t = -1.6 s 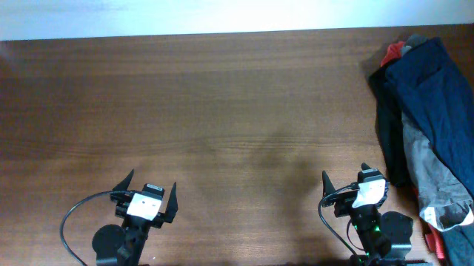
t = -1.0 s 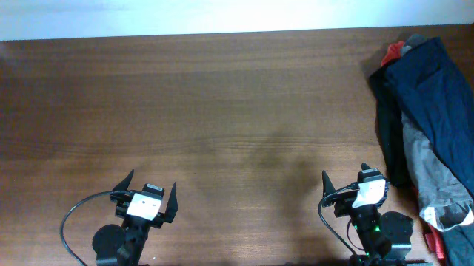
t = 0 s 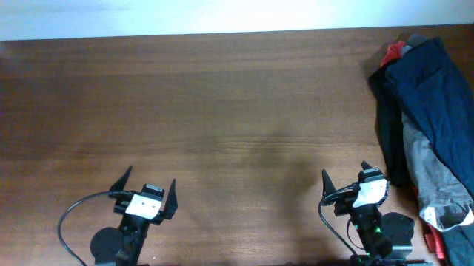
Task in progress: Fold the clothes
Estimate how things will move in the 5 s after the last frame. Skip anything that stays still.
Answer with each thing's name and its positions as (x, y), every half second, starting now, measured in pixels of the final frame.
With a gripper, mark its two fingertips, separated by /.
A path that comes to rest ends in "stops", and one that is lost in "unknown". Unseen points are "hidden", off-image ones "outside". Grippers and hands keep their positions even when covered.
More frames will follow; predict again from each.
navy blue shorts: (438, 106) (438, 106) (438, 106) (438, 106) (438, 106) (438, 106) (438, 106) (437, 104) (413, 102) (331, 130) (280, 146)
robot's left gripper: (132, 166)/(171, 178) (130, 156)/(174, 171) (127, 105)/(167, 115) (132, 85)/(169, 91) (135, 86)/(170, 92) (135, 86)/(171, 92) (135, 87)/(171, 92) (136, 90)/(171, 95) (126, 72)/(163, 78) (71, 48)/(117, 53) (54, 62)/(101, 61)
robot's right gripper: (324, 171)/(361, 163) (325, 165)/(363, 147) (333, 112)/(370, 110) (372, 81)/(407, 96) (392, 83)/(421, 100) (401, 90)/(428, 104) (386, 93)/(417, 105) (414, 100)/(415, 100) (427, 15)/(427, 15) (256, 63)/(256, 63) (165, 149)/(169, 141)

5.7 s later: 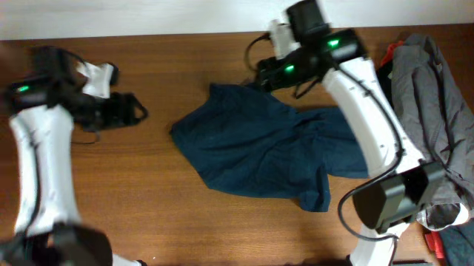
navy blue shorts: (270, 144) (270, 144) (257, 141) (207, 135) (206, 137) (206, 137) (205, 137) (204, 137) (204, 137) (214, 119) (226, 96)
robot's left gripper: (124, 121)/(150, 116) (161, 134)/(184, 127) (179, 128)/(179, 128) (116, 92)/(116, 92) (113, 103)/(113, 103) stops
robot's right gripper: (259, 81)/(284, 76) (278, 83)/(302, 82) (279, 87)/(303, 86) (280, 102)/(305, 102) (285, 126)/(311, 125) (296, 132)/(310, 132) (305, 93)/(305, 93) (308, 77)/(328, 77) (297, 125)/(311, 127) (302, 126)/(303, 126) (328, 5)/(329, 5)

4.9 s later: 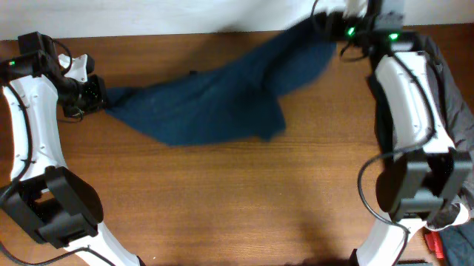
navy blue shorts: (227, 96) (221, 98) (214, 99) (213, 100) (213, 100) (212, 103) (215, 107) (222, 109) (222, 113) stops
robot's left gripper: (110, 104)/(110, 104) (109, 104)/(110, 104) (109, 104)/(110, 104) (111, 103)/(111, 103) (111, 102)/(111, 102) (112, 103)/(112, 103) (106, 100)/(107, 100) (128, 102)/(129, 102) (140, 107)/(140, 107) stops
robot's right gripper: (326, 11)/(326, 11) (319, 64)/(336, 66) (264, 115)/(278, 111) (259, 130)/(276, 130) (256, 131)/(274, 137) (267, 134)/(267, 134) (310, 107)/(310, 107) (288, 109)/(296, 110) (280, 134)/(292, 135) (252, 152)/(272, 151) (243, 158)/(243, 159)

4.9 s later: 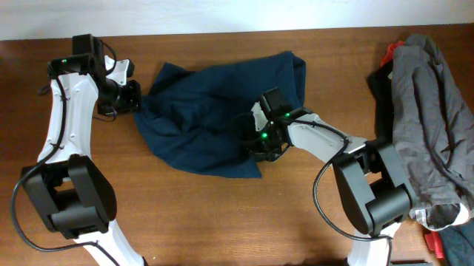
navy blue shorts: (220, 115) (220, 121) (215, 115) (217, 117) (219, 126) (219, 126) (219, 126) (220, 124) (221, 121) (222, 118) (222, 114)
robot's left gripper: (139, 107)/(140, 107) (140, 120)/(141, 120) (143, 112)/(143, 112) (143, 112)/(143, 112) (142, 111)/(143, 111) (142, 109)/(143, 109) (141, 105)/(142, 104) (141, 103)/(142, 103) (140, 102)/(143, 102) (142, 107)/(143, 107) (144, 98)/(145, 98)
robot's right gripper: (242, 152)/(244, 152) (250, 164)/(251, 164) (234, 137)/(239, 136) (249, 129)/(261, 135) (237, 183)/(252, 179) (253, 104)/(253, 104) (233, 136)/(247, 133) (214, 194)/(226, 168) (231, 195)/(234, 189) (236, 158)/(237, 158) (244, 120)/(244, 120)

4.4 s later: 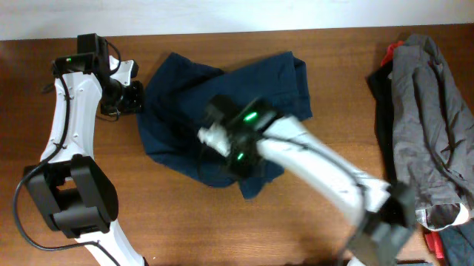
navy blue shorts: (222, 118) (222, 115) (222, 111) (222, 108) stops
robot's left gripper: (142, 108)/(143, 108) (142, 100)/(143, 100) stops
robot's right gripper: (235, 170)/(235, 170) (244, 125)/(244, 125) (271, 110)/(273, 109) (291, 124)/(298, 124) (276, 128)/(282, 129) (267, 136)/(277, 137) (271, 143)/(284, 145) (244, 143)/(259, 145) (240, 142)/(254, 146) (248, 132)/(260, 137) (242, 128)/(252, 131)

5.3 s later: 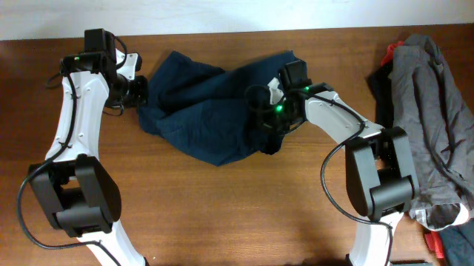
navy blue shorts: (220, 106) (219, 103) (230, 93) (224, 101) (219, 108) (211, 113) (193, 107) (183, 126) (191, 129) (199, 112) (199, 117)
robot's left gripper: (143, 100)/(143, 100) (138, 96)/(139, 96) (109, 69)/(110, 68) (103, 74)/(103, 74) (99, 76)/(99, 76) (98, 76)/(99, 75) (64, 47)/(64, 47) (24, 82)/(25, 82) outside/(0, 91) (67, 0)/(67, 0) (53, 103)/(53, 103)
robot's right gripper: (250, 125)/(251, 126) (272, 119)/(272, 119) (303, 110)/(303, 110) (297, 114)/(297, 114) (290, 104)/(290, 103) (295, 101)/(295, 101) (335, 71)/(335, 71) (378, 71)/(378, 71) (390, 79)/(390, 79) (370, 14)/(370, 14) (416, 82)/(416, 82)

